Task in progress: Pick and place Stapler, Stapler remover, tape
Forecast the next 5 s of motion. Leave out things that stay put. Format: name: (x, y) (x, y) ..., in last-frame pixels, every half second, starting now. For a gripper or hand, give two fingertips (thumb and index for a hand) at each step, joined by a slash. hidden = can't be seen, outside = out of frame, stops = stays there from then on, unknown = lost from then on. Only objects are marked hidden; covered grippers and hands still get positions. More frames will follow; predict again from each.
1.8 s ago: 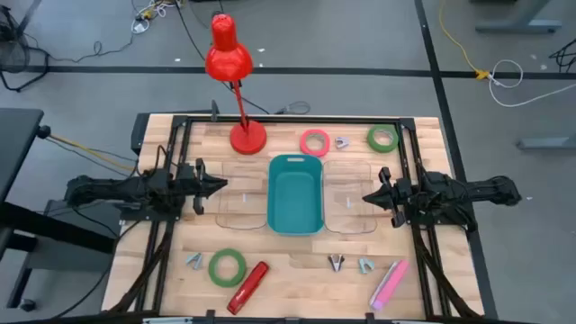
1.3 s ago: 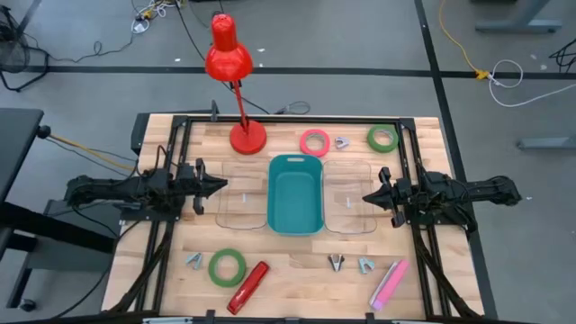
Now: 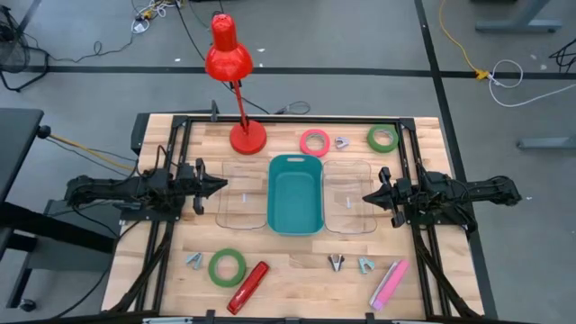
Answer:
robot's right gripper: (363, 199)/(363, 199) (363, 199)/(363, 199) (363, 199)/(363, 199) (363, 199)/(363, 199) (363, 199)/(363, 199) (366, 187)/(366, 186) (370, 181)/(370, 181) (380, 171)/(380, 171) (395, 161)/(395, 161) (408, 150)/(408, 149) (403, 152)/(403, 152)

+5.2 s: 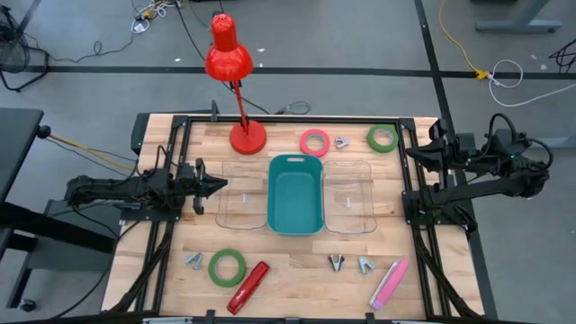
robot's right gripper: (403, 152)/(403, 152) (399, 157)/(399, 157) (398, 158)/(398, 158) (394, 151)/(394, 150) (399, 130)/(399, 130) (412, 113)/(412, 113) (410, 116)/(410, 116) (389, 118)/(389, 118) (376, 126)/(376, 126) (372, 138)/(376, 133) (367, 147)/(379, 138)

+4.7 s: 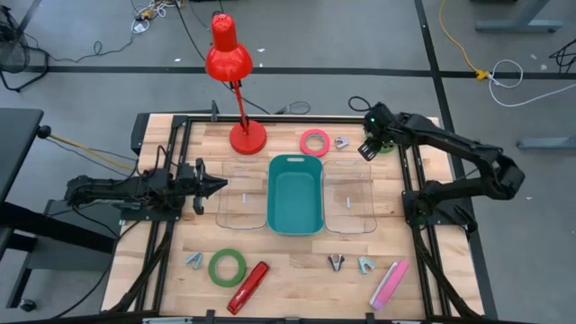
robot's right gripper: (370, 143)/(378, 136) (370, 146)/(382, 138) (371, 148)/(383, 140) (366, 140)/(378, 132) (364, 142)/(376, 135) (365, 141)/(377, 134) (366, 135)/(378, 129) (364, 135)/(377, 130) (361, 135)/(373, 130) (362, 139)/(371, 130) (367, 144)/(376, 136)

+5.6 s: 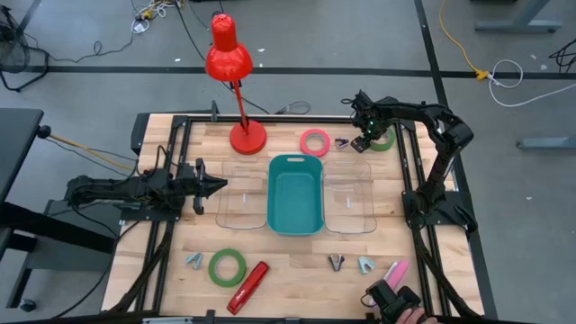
green tape roll: (380, 137) (380, 133) (381, 129) (381, 124) (383, 118) (381, 115) (362, 121) (334, 133) (311, 143) (294, 164) (289, 182)
robot's right gripper: (364, 147)/(373, 139) (367, 142)/(371, 139) (368, 141)/(372, 138) (372, 132)/(375, 129) (371, 125)/(374, 122) (367, 123)/(370, 119) (355, 134)/(357, 129) (329, 154)/(330, 149) (311, 162)/(310, 156) (297, 181)/(297, 176) (293, 198)/(292, 193)

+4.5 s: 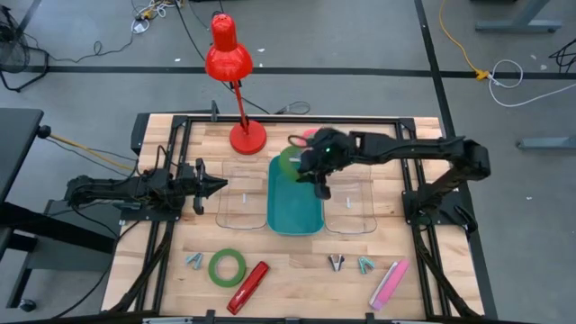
green tape roll: (294, 164) (289, 182) (287, 183) (291, 201) (294, 212) stops
robot's right gripper: (297, 181)/(297, 176) (293, 198)/(292, 193) (290, 200)/(289, 194) (290, 199)/(289, 188) (290, 200)/(289, 188) (293, 197)/(292, 185) (301, 171)/(303, 158) (321, 148)/(326, 137) (343, 136)/(347, 125) (348, 139)/(349, 128) (348, 143)/(349, 134)

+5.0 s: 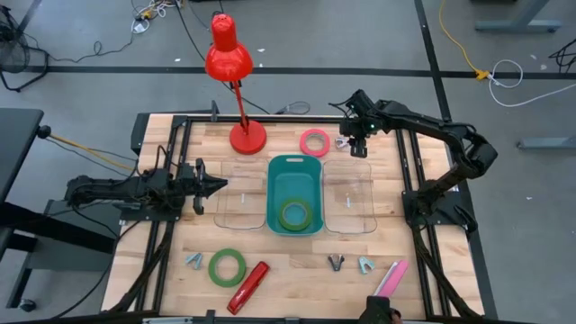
human hand: (392, 322)/(396, 315) outside outside outside outside (371, 322)/(383, 318) (349, 322)/(372, 308) (336, 320)/(363, 304) (328, 319)/(357, 301) stops
robot's right gripper: (348, 142)/(349, 134) (346, 141)/(347, 132) (349, 137)/(352, 128) (334, 138)/(335, 129) (330, 135)/(333, 127) (325, 128)/(333, 121) (319, 138)/(331, 129) (321, 142)/(334, 133) (321, 144)/(333, 135) stops

